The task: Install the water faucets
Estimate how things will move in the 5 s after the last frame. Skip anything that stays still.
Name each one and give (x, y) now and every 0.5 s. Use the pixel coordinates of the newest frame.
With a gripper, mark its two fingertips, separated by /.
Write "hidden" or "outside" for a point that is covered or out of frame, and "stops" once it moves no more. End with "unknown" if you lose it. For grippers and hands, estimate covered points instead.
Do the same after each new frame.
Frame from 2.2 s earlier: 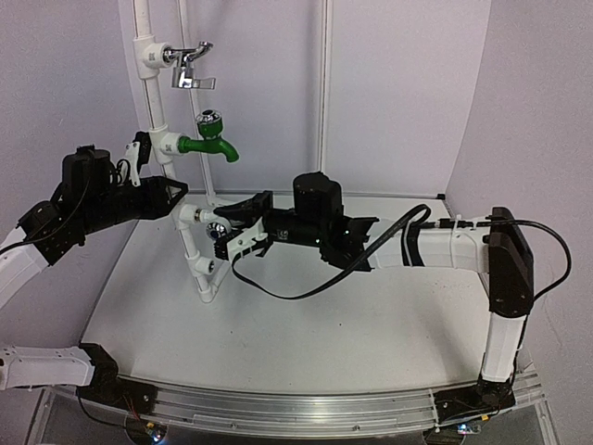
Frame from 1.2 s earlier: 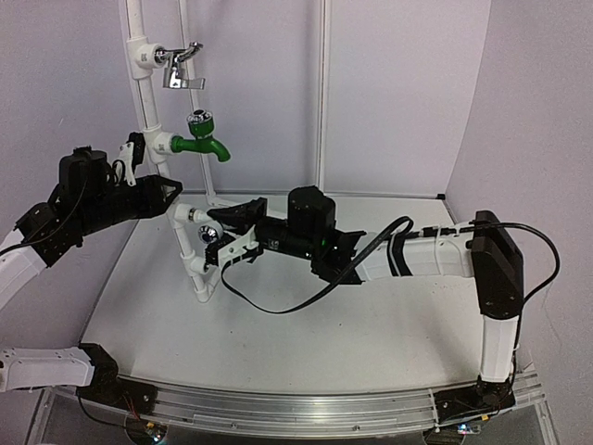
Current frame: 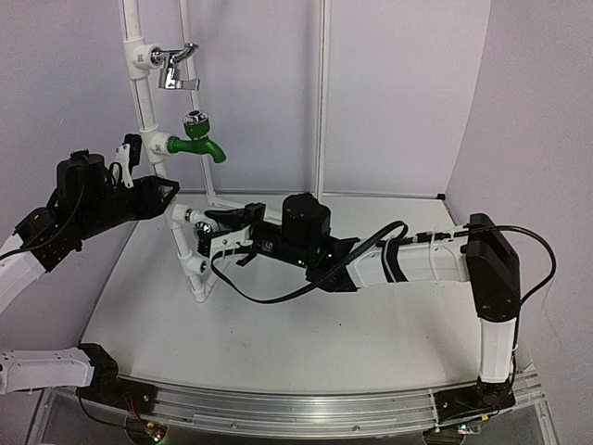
white faucet with chrome knob: (206, 222) (205, 220) (205, 217) (206, 213) (209, 211) (210, 210) (213, 209) (215, 209) (216, 209) stops
right gripper: (204, 212)/(207, 229) (204, 212)/(204, 227) (204, 210)/(200, 225) (204, 210)/(198, 223) (204, 210)/(197, 219) (203, 210)/(197, 217) (202, 210)/(198, 215) (201, 211)/(199, 211) stops

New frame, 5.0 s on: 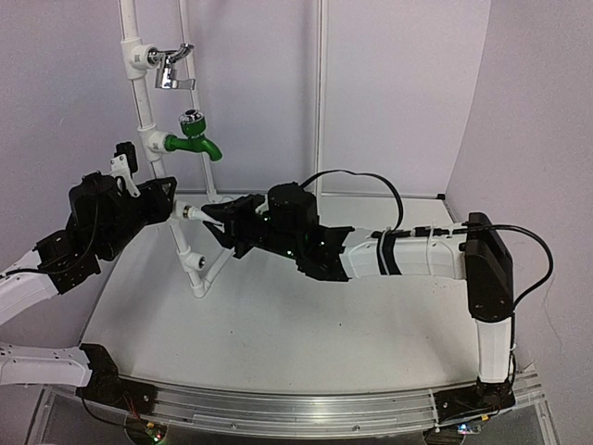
right gripper: (203, 222)/(201, 208) (202, 222)/(202, 207) (224, 231)/(221, 190) (269, 234)/(253, 230) (263, 199)/(258, 246) (237, 201)/(236, 241) (236, 205)/(231, 234) (236, 208)/(226, 227) (226, 219)/(220, 220) (226, 228)/(221, 210) (247, 226)/(243, 206)

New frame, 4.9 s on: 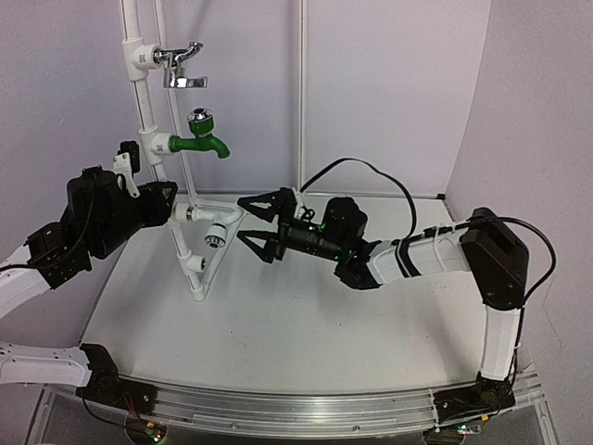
white faucet with chrome knob: (216, 222) (216, 222) (217, 222) (217, 222) (215, 221) (216, 213) (215, 209) (223, 210) stops
right gripper: (237, 234)/(237, 201) (284, 195)/(268, 227) (250, 209)/(255, 257) (230, 206)/(235, 244) (220, 212)/(225, 234) (223, 209)/(216, 224) (218, 214)/(214, 208) (238, 234)/(236, 214) (244, 204)/(240, 241) (233, 202)/(233, 245) (226, 191)/(231, 229)

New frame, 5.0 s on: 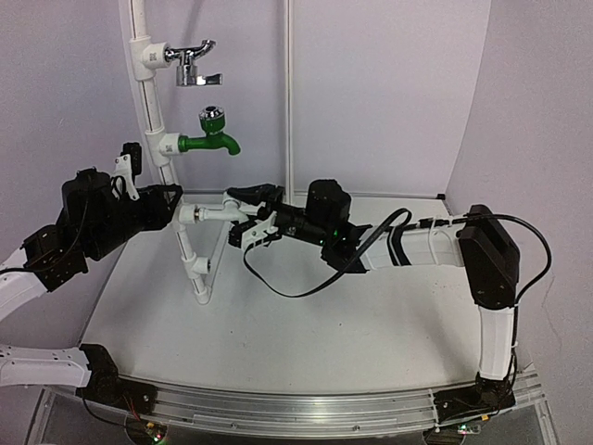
white faucet with chrome knob: (227, 210) (232, 217) (234, 224) (237, 224) (237, 224) (237, 224) (234, 223) (232, 214) (236, 213) stops
white pipe frame with fittings: (201, 153) (208, 155) (211, 156) stops
right gripper: (226, 191)/(231, 229) (234, 206)/(232, 227) (236, 227)/(231, 232) (279, 204)/(264, 236) (264, 209)/(270, 260) (237, 215)/(249, 244) (236, 214)/(246, 231) (236, 214)/(234, 219) (258, 221)/(250, 224) (258, 205)/(257, 249) (238, 206)/(243, 244)

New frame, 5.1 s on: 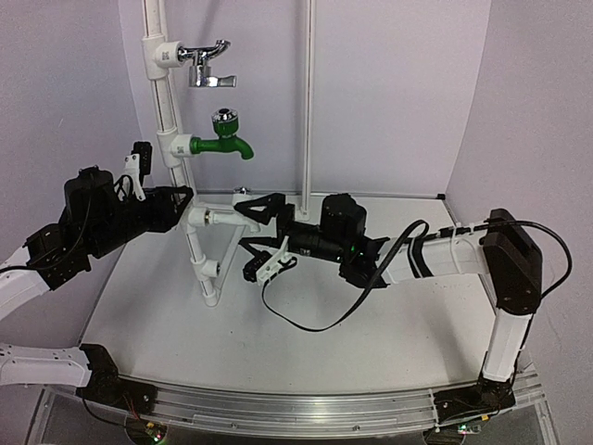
right gripper: (233, 207)/(239, 241) (238, 204)/(234, 232) (243, 217)/(231, 232) (241, 233)/(231, 223) (264, 209)/(258, 234) (257, 199)/(256, 242) (238, 209)/(238, 232) (238, 214)/(234, 217) (253, 212)/(249, 224) (276, 191)/(270, 239) (254, 206)/(263, 245)

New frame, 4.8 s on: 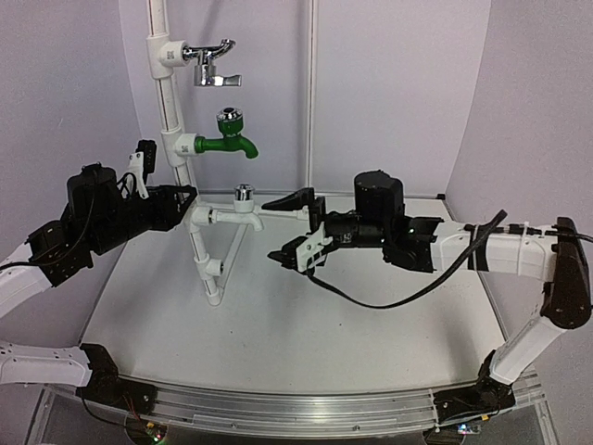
white faucet with chrome knob: (240, 211) (240, 211) (240, 211) (244, 219) (244, 224) (244, 230) (244, 230) (244, 230) (243, 230) (238, 222) (239, 218)
right gripper: (261, 207)/(268, 255) (245, 205)/(257, 235) (238, 189)/(252, 213) (246, 204)/(254, 227) (250, 232)/(250, 250) (254, 260)/(246, 274) (267, 209)/(258, 260) (242, 206)/(255, 240) (237, 218)/(253, 240) (236, 227)/(236, 235) (253, 232)/(246, 235)

